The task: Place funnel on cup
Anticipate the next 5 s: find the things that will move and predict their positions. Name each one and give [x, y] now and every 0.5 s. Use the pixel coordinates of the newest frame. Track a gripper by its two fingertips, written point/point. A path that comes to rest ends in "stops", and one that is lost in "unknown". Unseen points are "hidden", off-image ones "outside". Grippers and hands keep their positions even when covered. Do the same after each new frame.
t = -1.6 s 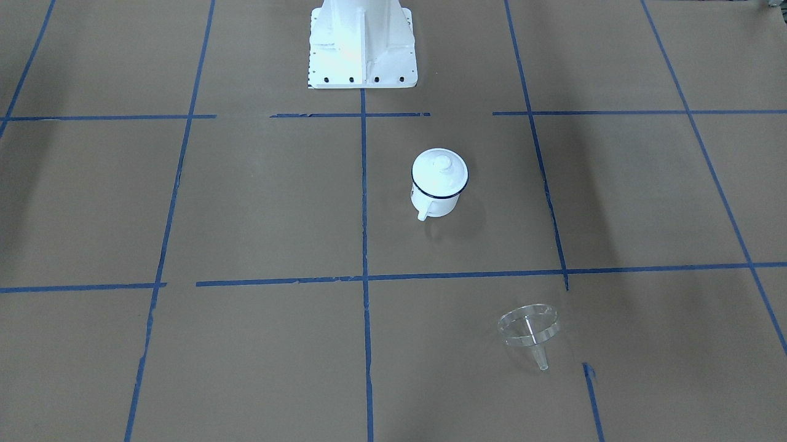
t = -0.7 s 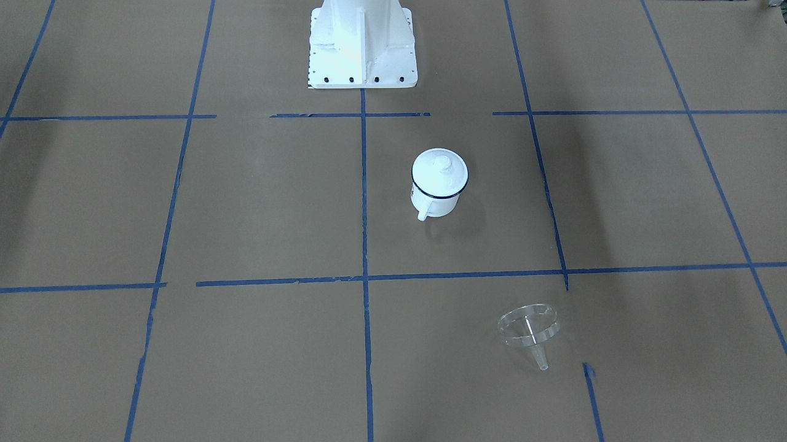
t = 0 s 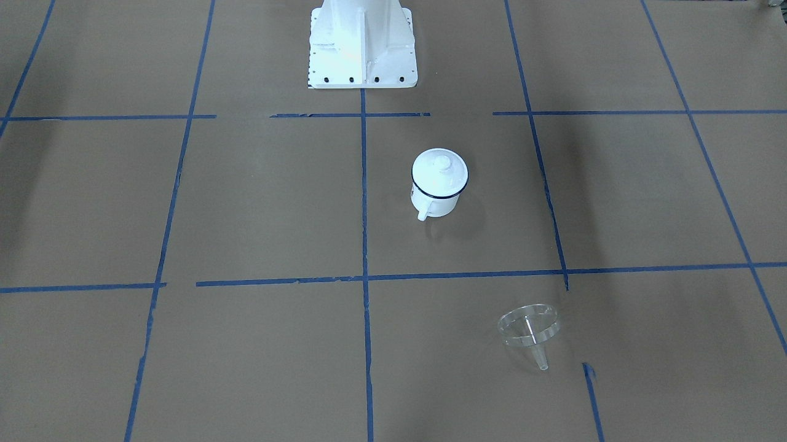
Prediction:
robot's left gripper: outside outside [767, 182]/[717, 177] [652, 170]/[602, 163] [551, 158]/[500, 155] [483, 151]/[435, 152] [470, 165]/[429, 167] [463, 166]/[428, 168] [458, 166]/[430, 167] [451, 165]/[434, 166] [455, 157]/[438, 158]

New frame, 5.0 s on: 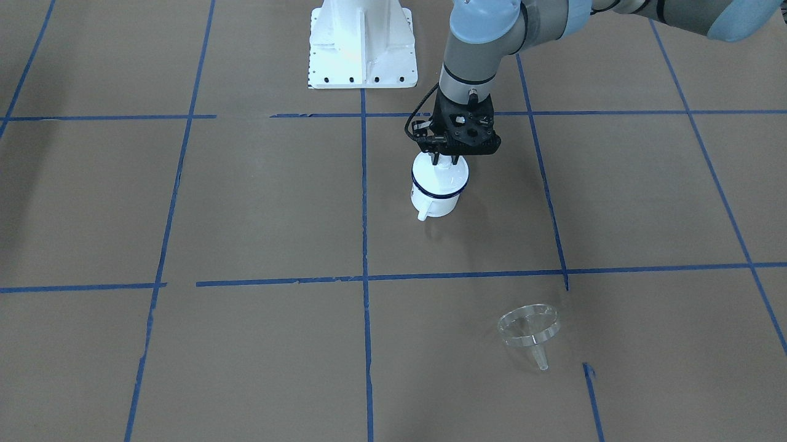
white round lid with knob: [440, 171] [477, 167] [508, 169] [524, 187] [530, 196] [526, 196] [521, 196] stops
robot's left gripper: [454, 158]/[437, 158] [490, 156]/[471, 156] [533, 159]/[515, 158] [543, 177]/[527, 176] [545, 194]/[529, 193] [537, 192]/[521, 191] [541, 187]/[505, 184] [550, 197]/[506, 195] [546, 224]/[507, 238] [528, 268]/[508, 295] [514, 291]/[506, 322]

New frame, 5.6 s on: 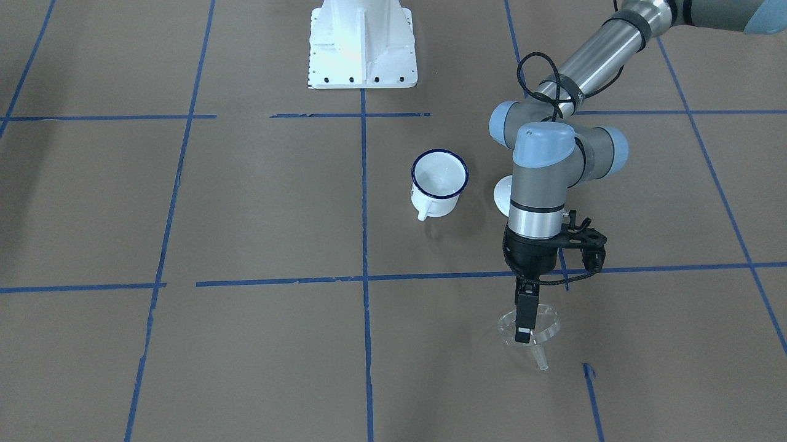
clear funnel: [530, 330] [533, 330] [536, 329] [538, 318] [540, 287] [542, 256] [542, 208] [522, 176] [485, 156] [459, 149] [446, 154]
robot's left gripper: [527, 313]/[526, 344] [536, 324]/[536, 351] [536, 336]/[536, 349] [533, 342]/[533, 344] [530, 327]/[530, 328] [530, 269]/[529, 270] [531, 216]/[530, 217] [486, 167]/[484, 167] [446, 143]/[443, 143] [422, 146]/[420, 146] [417, 153]/[415, 153]

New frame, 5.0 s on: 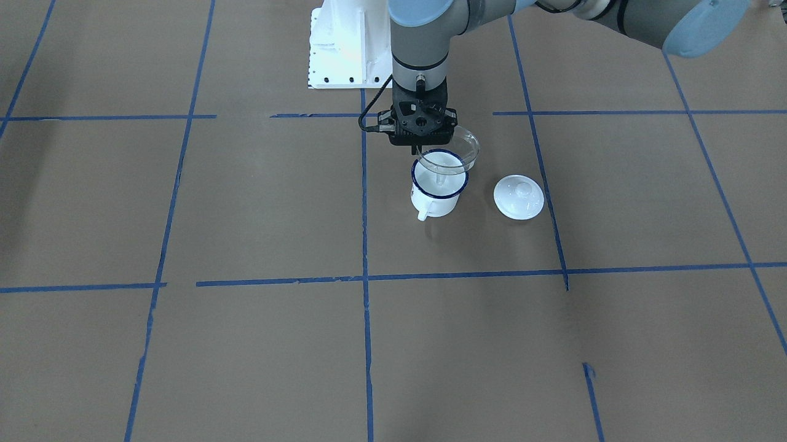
robot's left gripper: [417, 153]/[415, 153] [419, 157]/[416, 157] [438, 154]/[396, 154] [469, 157]/[419, 151] [574, 202]/[520, 191] [780, 234]/[720, 220] outside outside outside stops

